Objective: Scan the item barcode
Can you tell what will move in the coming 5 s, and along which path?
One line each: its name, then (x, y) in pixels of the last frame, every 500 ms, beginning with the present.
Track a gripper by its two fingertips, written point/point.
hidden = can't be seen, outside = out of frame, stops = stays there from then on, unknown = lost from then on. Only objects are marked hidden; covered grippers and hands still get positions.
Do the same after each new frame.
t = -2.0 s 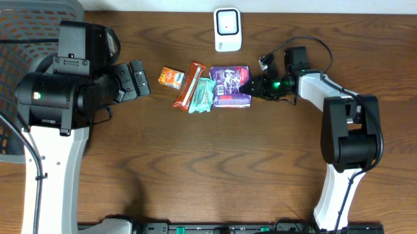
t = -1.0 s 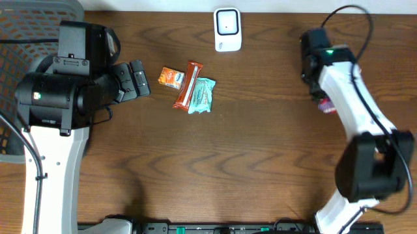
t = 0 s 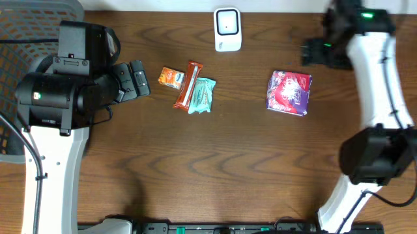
purple and pink packet: (289, 93) (267, 69) (244, 44) (227, 23) (266, 24) (383, 52) (399, 91) (403, 99) stops
teal packet: (203, 95) (203, 95) (203, 95) (203, 95) (203, 95) (203, 95) (203, 95) (203, 95) (203, 95) (207, 90) (213, 84)
robot's right gripper: (300, 60)/(332, 63) (296, 95)/(306, 101) (260, 60)/(260, 60) (234, 30)/(234, 30) (258, 29)/(258, 29) (406, 64)/(406, 64) (414, 55)/outside (309, 52)/(319, 62) (216, 82)/(231, 83) (201, 94)/(201, 94) (210, 81)/(210, 81)

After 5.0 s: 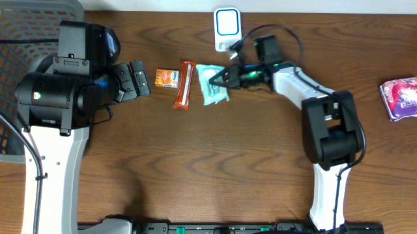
purple and pink packet: (403, 99) (403, 99) (403, 99) (403, 99) (403, 99) (405, 101) (409, 103) stops
teal packet: (213, 84) (222, 53) (237, 10) (248, 20) (329, 58) (382, 80) (387, 77) stops
red candy bar: (184, 84) (184, 84) (184, 84) (184, 84) (184, 84) (184, 84) (184, 84) (184, 84) (185, 84) (196, 87) (208, 90)
robot's right gripper: (210, 81)/(210, 81) (221, 51)/(221, 51) (238, 7)/(239, 8) (235, 19)/(235, 19) (356, 33)/(359, 36) (387, 56)/(402, 70) (268, 46)/(286, 53) (190, 66)/(204, 66) (177, 90)/(190, 89) (194, 97)/(206, 93) (208, 97)/(224, 88)

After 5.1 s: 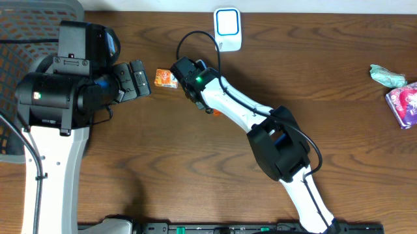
red candy bar: (210, 91) (212, 92) (219, 96) (225, 101) (233, 105) (242, 105) (242, 105) (239, 107) (226, 83) (229, 34) (255, 30)
robot's right gripper: (206, 96)/(221, 86) (201, 94)/(215, 86) (223, 88)/(224, 88) (219, 80)/(219, 80) (245, 102)/(250, 106) (247, 84)/(264, 87) (235, 107)/(258, 106) (235, 112)/(243, 112) (223, 93)/(223, 93) (223, 29)/(223, 29) (240, 32)/(240, 32)

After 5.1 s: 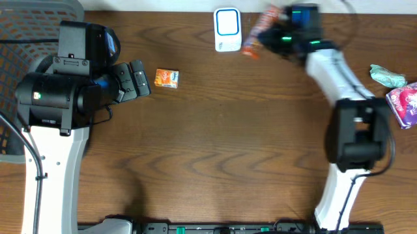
red candy bar: (261, 32) (293, 54) (326, 76) (358, 98) hidden hidden (374, 94) stops
robot's right gripper: (263, 36)/(263, 36) (372, 75)/(383, 91) (325, 63)/(339, 74) (321, 87)/(321, 87) (337, 105)/(337, 105) (341, 102)/(341, 102) (358, 97)/(358, 97) (372, 69)/(372, 70) (257, 42)/(277, 47) (169, 56)/(189, 53) (166, 77)/(175, 76)

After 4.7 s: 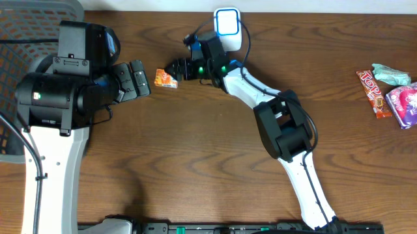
small orange packet: (167, 78) (160, 81) (159, 81) (159, 81) (158, 94) (156, 98) (157, 103) (161, 110) (163, 114) (163, 110) (163, 104)
robot's right gripper: (166, 69)/(182, 68) (164, 84)/(169, 83) (162, 55)/(175, 51) (155, 65)/(167, 62) (164, 96)/(170, 94) (156, 79)/(171, 69) (156, 98)/(164, 92) (166, 116)/(174, 111) (166, 106)/(179, 96) (162, 119)/(166, 116) (174, 82)/(174, 82)

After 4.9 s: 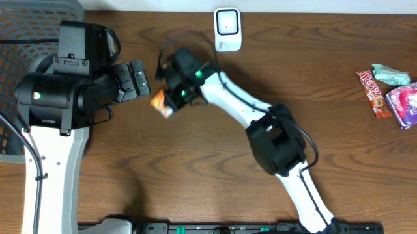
small orange packet: (163, 104) hidden hidden hidden (353, 50) (371, 70) (373, 84) (373, 89) stops
robot's right gripper: (167, 101)/(167, 101) (214, 24)/(214, 24) (235, 13)/(235, 13) (262, 13)/(262, 13) (359, 54)/(359, 54) (379, 71)/(384, 70) (374, 84)/(407, 81) (387, 44)/outside (339, 92)/(384, 103) (322, 173)/(366, 179) (324, 183)/(368, 188)

